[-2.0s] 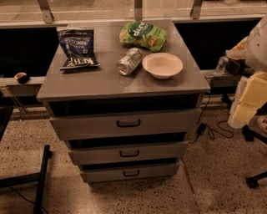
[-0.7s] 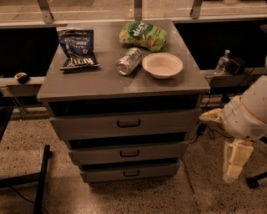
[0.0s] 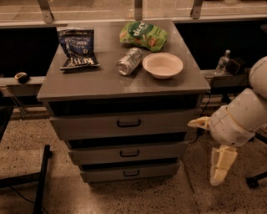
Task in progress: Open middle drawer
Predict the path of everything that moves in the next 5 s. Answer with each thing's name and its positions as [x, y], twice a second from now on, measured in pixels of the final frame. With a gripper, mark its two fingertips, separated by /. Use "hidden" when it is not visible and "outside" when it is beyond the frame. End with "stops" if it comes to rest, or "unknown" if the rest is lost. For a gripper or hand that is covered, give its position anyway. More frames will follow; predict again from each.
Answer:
robot gripper: [188, 124]/[214, 183] [172, 138]/[200, 195] [166, 144]/[196, 199] [166, 145]/[183, 198] [174, 145]/[178, 196] [172, 144]/[177, 193] [164, 150]/[173, 196] [161, 146]/[171, 190] [159, 142]/[169, 184] [157, 140]/[167, 178] [157, 140]/[165, 173]

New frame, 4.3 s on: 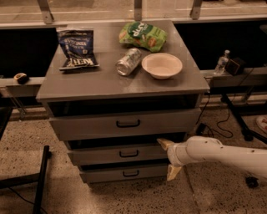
gray drawer with black handle: [128, 151] [128, 151] [128, 151] [128, 152] [128, 155] [128, 156] [128, 155] [128, 155] [128, 156] [128, 162] [129, 168]
robot gripper: [157, 140]/[168, 180] [157, 140]/[166, 175] [157, 141]/[163, 170] [157, 142]/[161, 166] [157, 146]/[161, 164] [158, 147]/[166, 172] [157, 140]/[168, 176] [157, 143]/[166, 176] [156, 148]/[164, 178] [160, 157]/[169, 189] [168, 164]/[177, 196]

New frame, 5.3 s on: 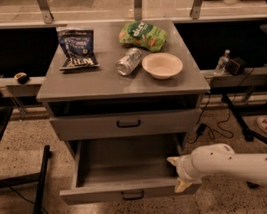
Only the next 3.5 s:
gray drawer with black handle: [129, 171] [129, 171] [129, 171] [129, 171] [129, 171] [130, 175] [130, 180] [130, 182]
robot gripper: [167, 159]/[176, 192] [162, 155]/[167, 171] [161, 159]/[164, 168] [162, 167]/[164, 174] [162, 176]/[164, 179] [165, 185]/[166, 189] [167, 194]/[169, 198] [169, 198]/[171, 202]

